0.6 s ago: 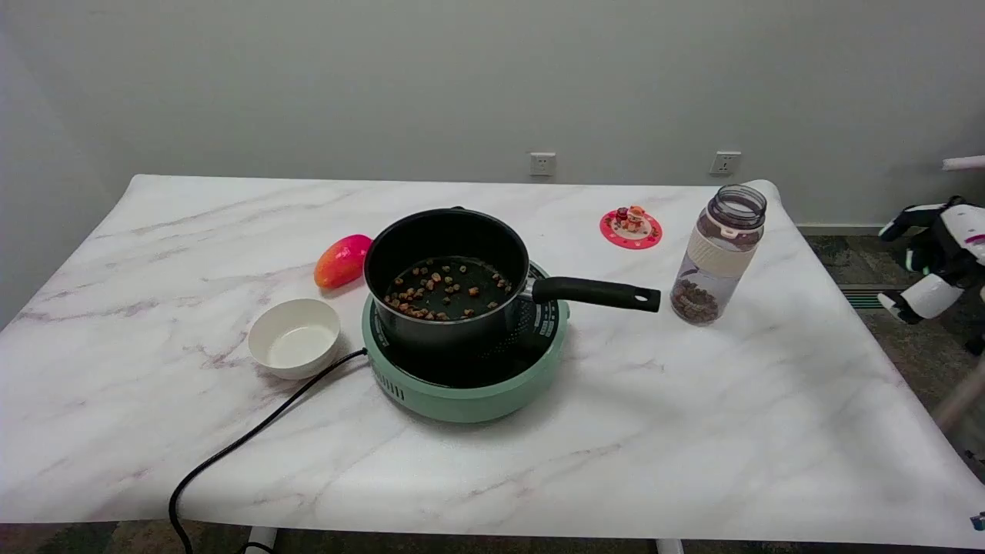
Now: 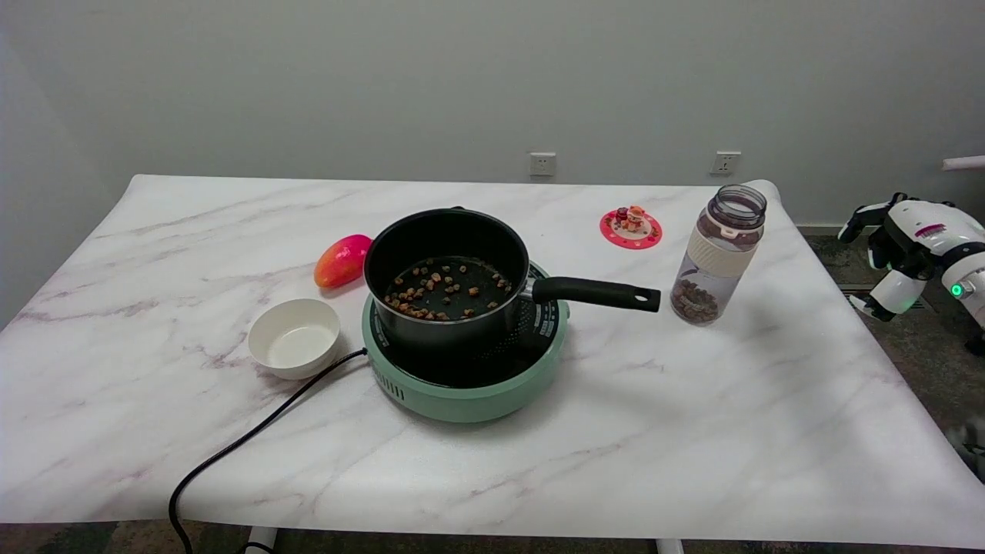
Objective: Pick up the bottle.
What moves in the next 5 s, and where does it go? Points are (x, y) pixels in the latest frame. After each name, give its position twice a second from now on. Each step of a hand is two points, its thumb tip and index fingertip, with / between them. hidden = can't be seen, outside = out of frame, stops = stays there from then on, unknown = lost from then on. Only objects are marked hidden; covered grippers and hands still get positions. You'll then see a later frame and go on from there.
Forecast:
five-fingered robot hand: (851, 299)/(842, 237) (843, 299)/(834, 217) (836, 300)/(825, 197) (825, 302)/(817, 189) (811, 306)/(808, 198) (793, 309)/(788, 202) (775, 308)/(766, 202) (756, 308)/(744, 203) (737, 309)/(724, 210) (719, 306)/(710, 217) (703, 296)/(705, 223)

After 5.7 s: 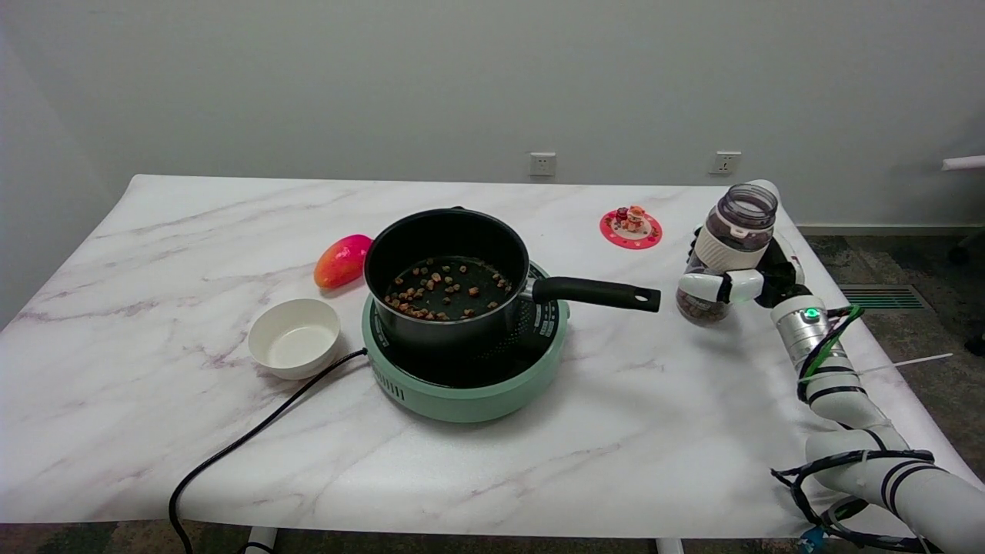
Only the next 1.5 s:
translucent bottle with cream band: (726, 254) (723, 223) (701, 182) (657, 149)
five-fingered robot hand: (682, 283)/(697, 232) (677, 255)/(693, 202) (657, 221)/(669, 162) (618, 200)/(622, 133)

